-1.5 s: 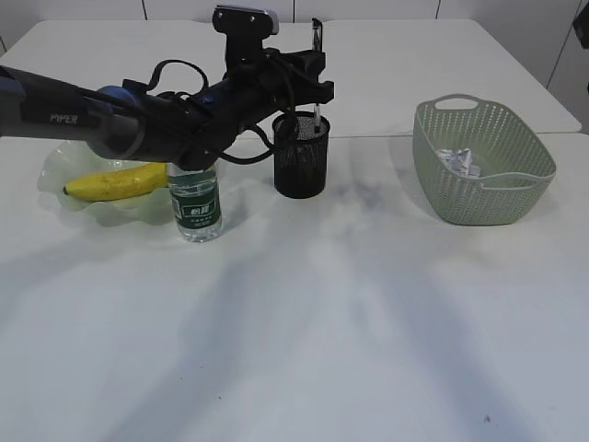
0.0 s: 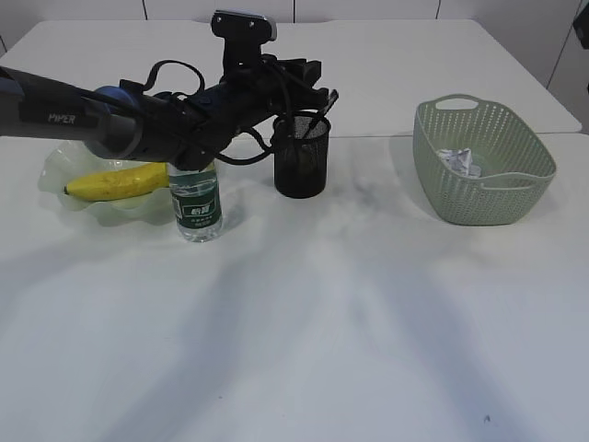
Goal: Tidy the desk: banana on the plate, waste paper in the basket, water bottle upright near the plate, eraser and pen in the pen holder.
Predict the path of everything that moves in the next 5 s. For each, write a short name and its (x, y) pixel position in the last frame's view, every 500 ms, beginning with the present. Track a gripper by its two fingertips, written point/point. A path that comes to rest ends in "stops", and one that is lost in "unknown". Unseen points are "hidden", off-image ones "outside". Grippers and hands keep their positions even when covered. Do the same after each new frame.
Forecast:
black and clear pen: (311, 132) (310, 140) (310, 149) stops
robot's left gripper: (327, 63)/(339, 66) (327, 64)/(339, 67) (309, 46)/(323, 48) (245, 31)/(261, 31) (84, 30)/(119, 30) outside outside outside outside stops
robot's right gripper: outside outside outside outside outside (587, 126)/outside outside outside outside stops

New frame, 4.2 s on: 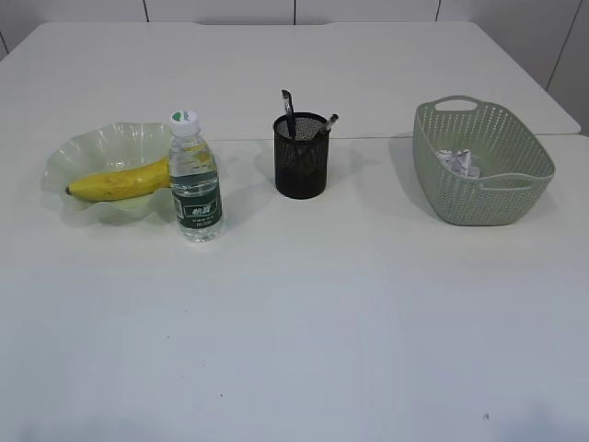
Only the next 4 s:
robot's right gripper: outside outside outside outside outside outside/(292, 76) outside stops

